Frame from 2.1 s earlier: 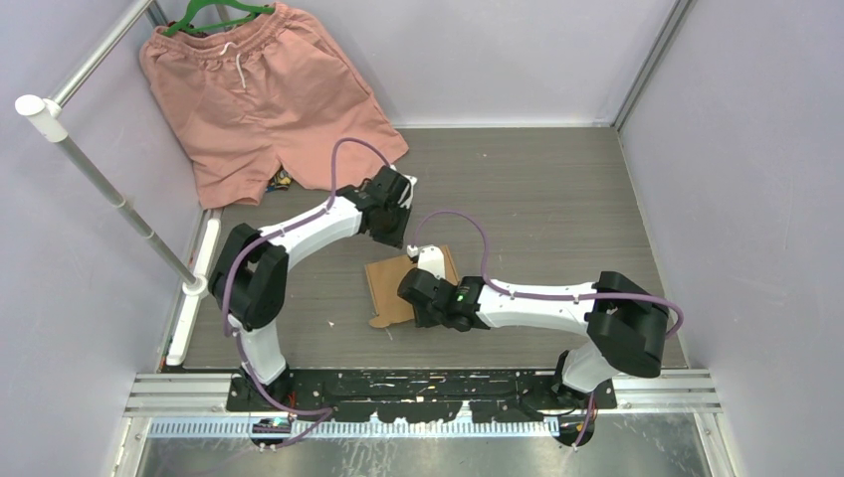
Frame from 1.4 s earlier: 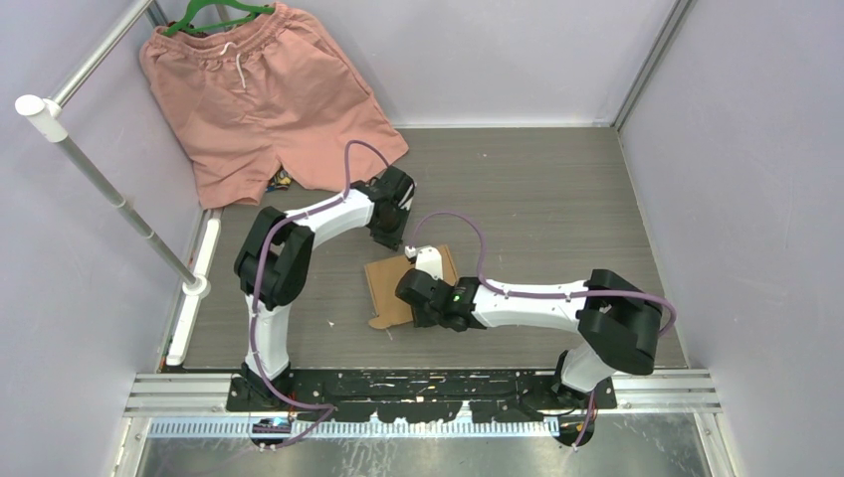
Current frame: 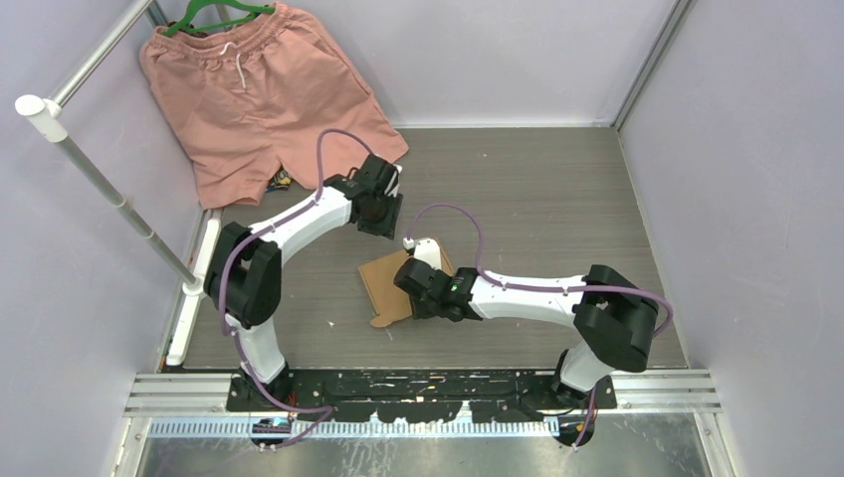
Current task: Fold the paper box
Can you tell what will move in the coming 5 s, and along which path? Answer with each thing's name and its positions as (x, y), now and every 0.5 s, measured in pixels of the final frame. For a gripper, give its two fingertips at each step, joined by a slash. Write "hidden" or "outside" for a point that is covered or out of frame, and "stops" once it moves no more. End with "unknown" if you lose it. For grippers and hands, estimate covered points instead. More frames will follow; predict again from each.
brown cardboard box: (407, 282) (407, 282) (407, 282) (407, 282) (407, 279) (407, 276) (407, 273) (402, 268) stops
robot's left gripper: (380, 234)/(393, 236) (390, 252)/(401, 255) (389, 256)/(400, 259) (389, 256)/(399, 259) (390, 256)/(400, 259) (392, 252)/(402, 255) (390, 251)/(403, 255) (385, 256)/(399, 260) (375, 237)/(390, 240) (371, 217)/(385, 219) (373, 232)/(385, 234)

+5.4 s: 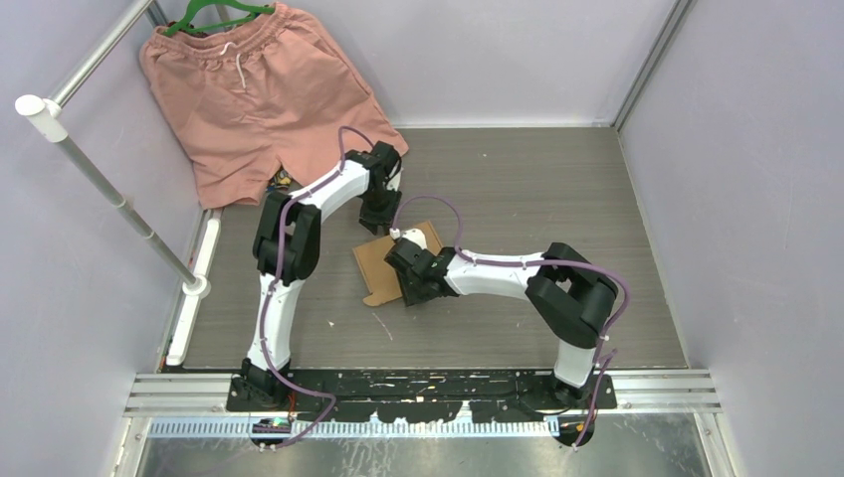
brown cardboard box: (400, 262) (401, 260) (405, 253) (413, 247) (418, 244) (420, 244) (421, 244) (422, 244) (424, 244) (429, 247) (438, 256)
robot's left gripper: (378, 234)/(390, 236) (382, 233)/(392, 235) (392, 225)/(402, 227) (400, 220)/(409, 222) (403, 219)/(412, 221) (407, 218)/(416, 220) (408, 218)/(416, 220) (410, 219)/(419, 221) (414, 218)/(423, 221) (419, 219)/(427, 222) (428, 232)/(436, 235)
robot's right gripper: (410, 297)/(422, 293) (406, 288)/(416, 285) (401, 281)/(411, 278) (407, 272)/(418, 270) (416, 269)/(428, 268) (415, 268)/(429, 267) (415, 268)/(429, 267) (416, 268)/(430, 267) (418, 267)/(432, 266) (420, 268)/(434, 266) (428, 283)/(442, 282)

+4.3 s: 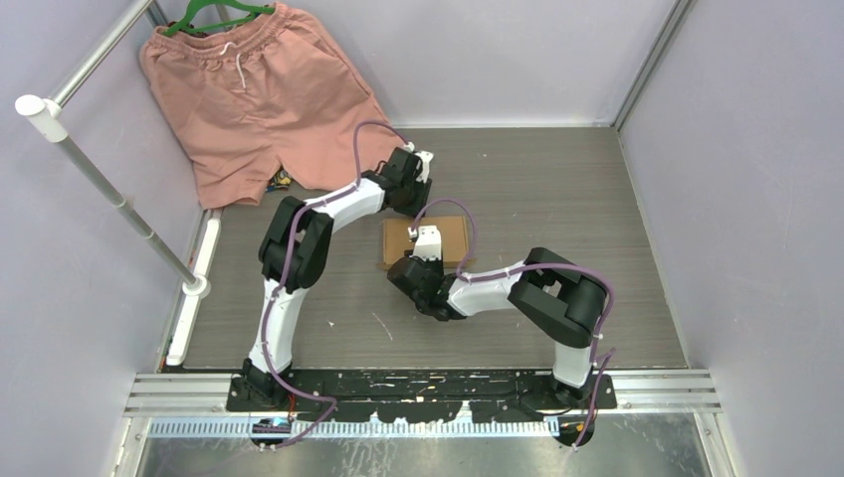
brown cardboard box: (426, 244) (435, 252) (444, 266) (445, 279) (443, 285) (442, 290) (442, 291) (442, 291) (442, 291) (440, 293) (436, 298)
robot's left gripper: (417, 219)/(425, 221) (425, 225)/(433, 228) (430, 241)/(439, 245) (421, 252)/(431, 255) (402, 262)/(414, 265) (374, 269)/(389, 272) (358, 296)/(381, 297) (379, 306)/(399, 307) (390, 304)/(410, 303) (398, 313)/(417, 313) (388, 309)/(410, 309)
robot's right gripper: (419, 267)/(433, 266) (425, 275)/(439, 274) (437, 295)/(453, 293) (451, 308)/(477, 303) (447, 295)/(477, 290) (476, 261)/(500, 263) (478, 256)/(506, 262) (465, 266)/(489, 271) (460, 270)/(484, 275) (458, 275)/(481, 280) (458, 291)/(477, 298)

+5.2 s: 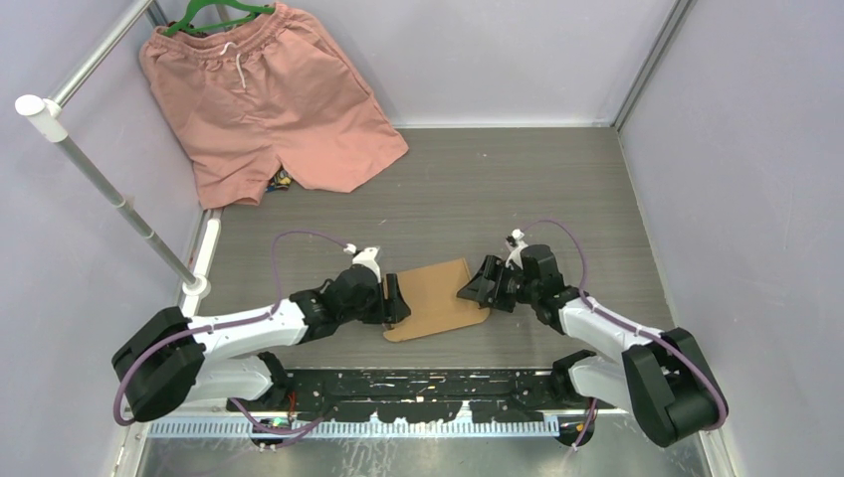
robot's left gripper: (387, 308)/(408, 308) (382, 307)/(405, 307) (378, 318)/(401, 318) (384, 316)/(406, 316) (389, 317)/(407, 317) (387, 315)/(404, 315) (386, 310)/(403, 310) (378, 306)/(403, 307) (367, 308)/(397, 309) (381, 312)/(408, 315) (385, 313)/(411, 316)

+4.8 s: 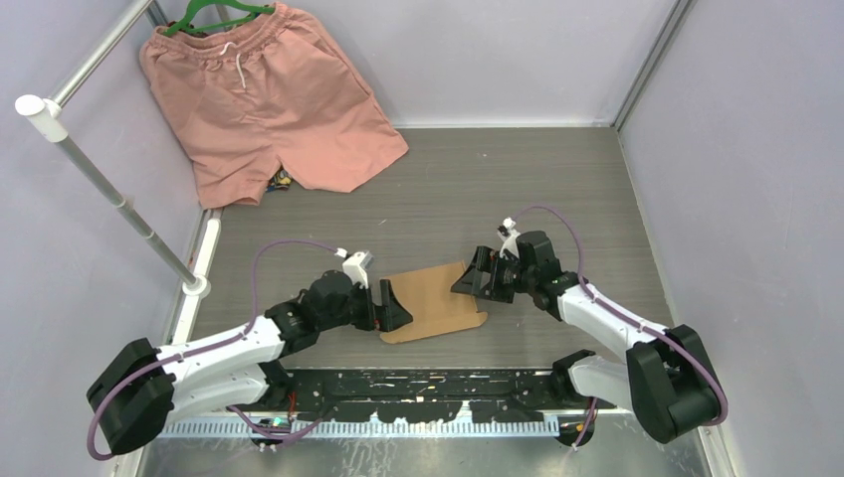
robot's left gripper: (384, 312)/(411, 315) (385, 317)/(410, 320) (386, 320)/(412, 322) (384, 319)/(410, 321) (384, 315)/(410, 318) (383, 312)/(409, 315) (382, 309)/(408, 313) (381, 307)/(408, 310) (379, 304)/(407, 307) (380, 301)/(409, 304) (379, 296)/(408, 298)

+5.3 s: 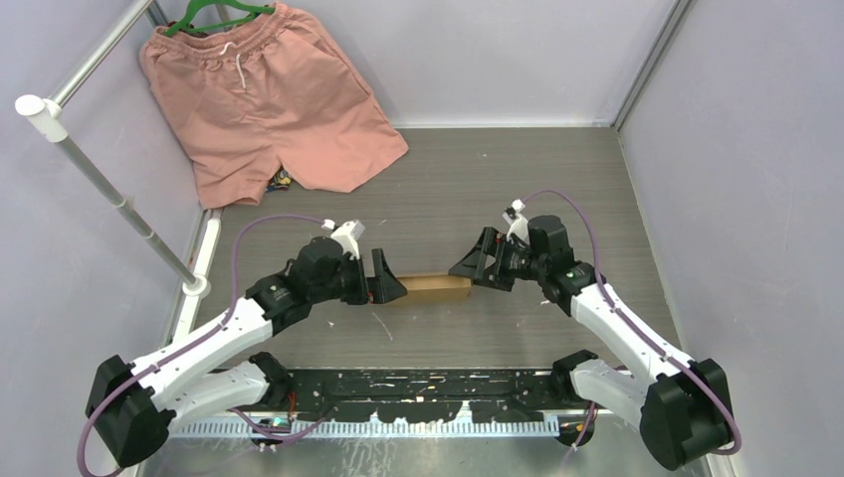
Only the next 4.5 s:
robot's left gripper: (377, 290)/(406, 289) (376, 284)/(404, 282) (377, 285)/(404, 283) (378, 284)/(405, 284) (376, 283)/(403, 283) (362, 282)/(389, 283) (350, 271)/(379, 276) (337, 277)/(370, 279) (328, 286)/(362, 290) (320, 274)/(357, 285)
robot's right gripper: (449, 272)/(470, 280) (447, 267)/(468, 276) (449, 267)/(470, 276) (450, 270)/(472, 278) (452, 270)/(475, 278) (470, 269)/(498, 272) (504, 255)/(542, 260) (527, 257)/(567, 268) (513, 268)/(550, 278) (507, 252)/(539, 253)

